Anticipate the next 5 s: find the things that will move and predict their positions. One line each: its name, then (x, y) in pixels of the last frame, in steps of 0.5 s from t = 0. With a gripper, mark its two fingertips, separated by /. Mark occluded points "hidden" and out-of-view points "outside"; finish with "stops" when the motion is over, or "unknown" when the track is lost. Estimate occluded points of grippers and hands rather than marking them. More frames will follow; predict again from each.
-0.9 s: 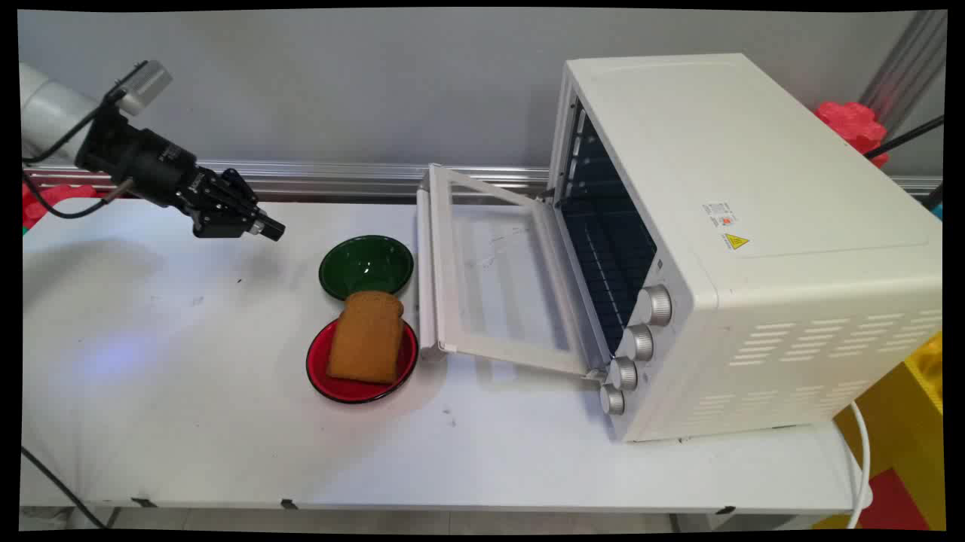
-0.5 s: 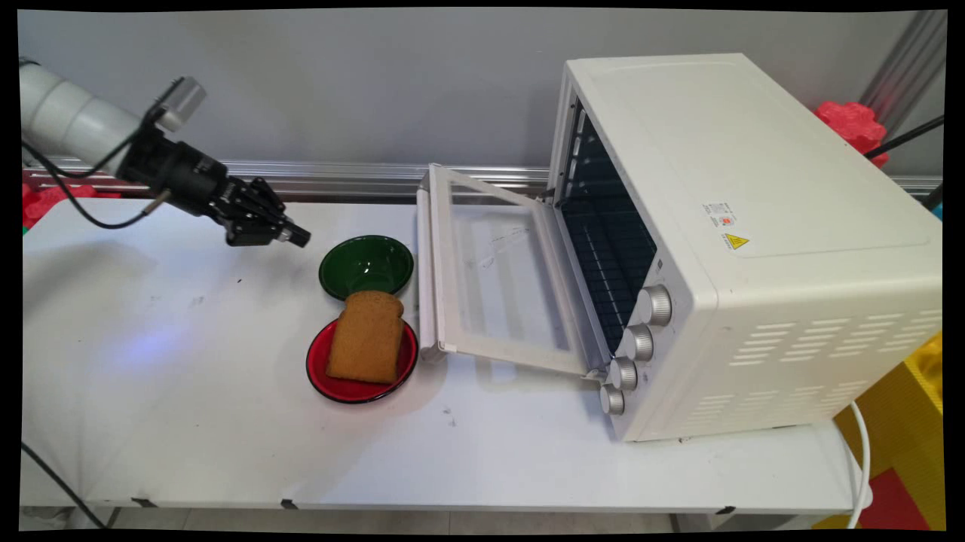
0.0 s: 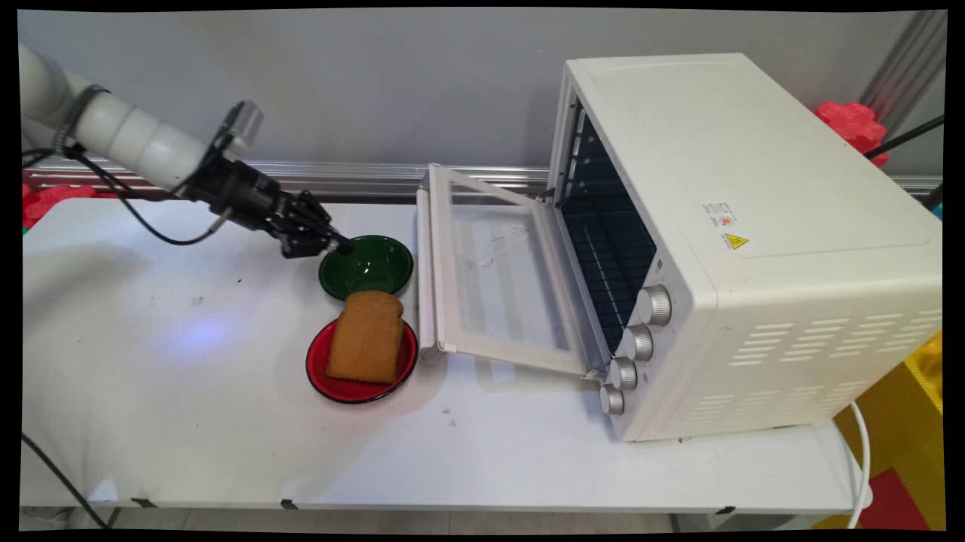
white oven door with glass window: (495, 269) (495, 269) (495, 269) (495, 269) (495, 269) (495, 267) (498, 260) (506, 252) (515, 247) (525, 243) (534, 239)
black robot gripper: (347, 251)/(351, 244) (376, 258)/(381, 252) (395, 263)/(398, 257) (412, 268)/(415, 262) (418, 269)/(421, 263) (420, 261)/(424, 255) (427, 245)/(430, 239) (437, 227)/(440, 221) (451, 215)/(454, 209) (467, 207)/(470, 201) (483, 204)/(486, 198)

